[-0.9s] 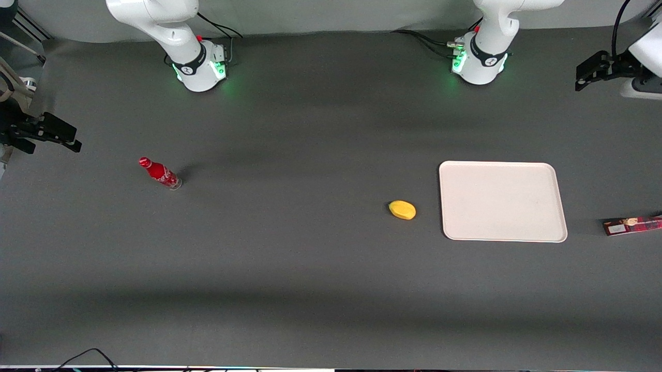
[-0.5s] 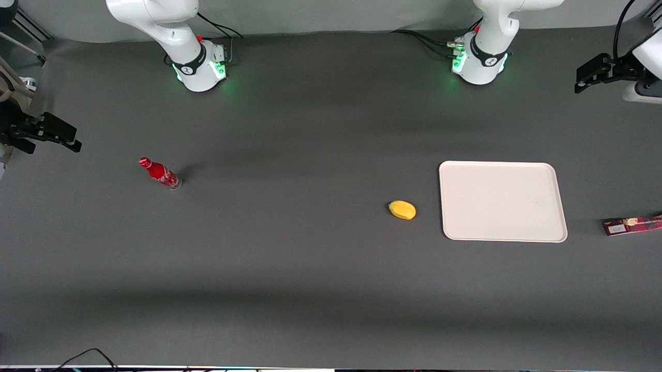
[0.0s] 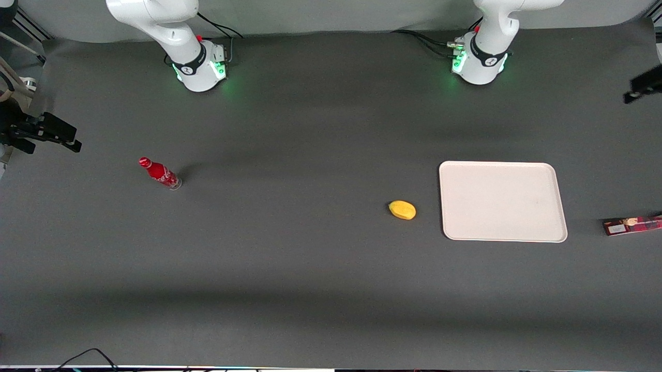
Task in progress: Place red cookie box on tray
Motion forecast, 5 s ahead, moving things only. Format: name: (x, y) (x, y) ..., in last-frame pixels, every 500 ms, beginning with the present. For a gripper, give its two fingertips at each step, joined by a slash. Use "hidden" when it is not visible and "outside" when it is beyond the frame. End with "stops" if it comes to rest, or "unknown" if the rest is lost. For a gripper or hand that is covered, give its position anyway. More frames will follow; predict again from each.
red cookie box: (635, 225) (635, 225) (635, 225) (635, 226) (636, 227) hidden (660, 124) (647, 135) (595, 159) (557, 175) (556, 183)
gripper: (625, 100)/outside outside outside (643, 209)/outside (650, 218)/(653, 222) outside outside (646, 127)/(651, 127) (584, 160)/(587, 160) (552, 179)/(555, 179) (549, 195)/(559, 196)

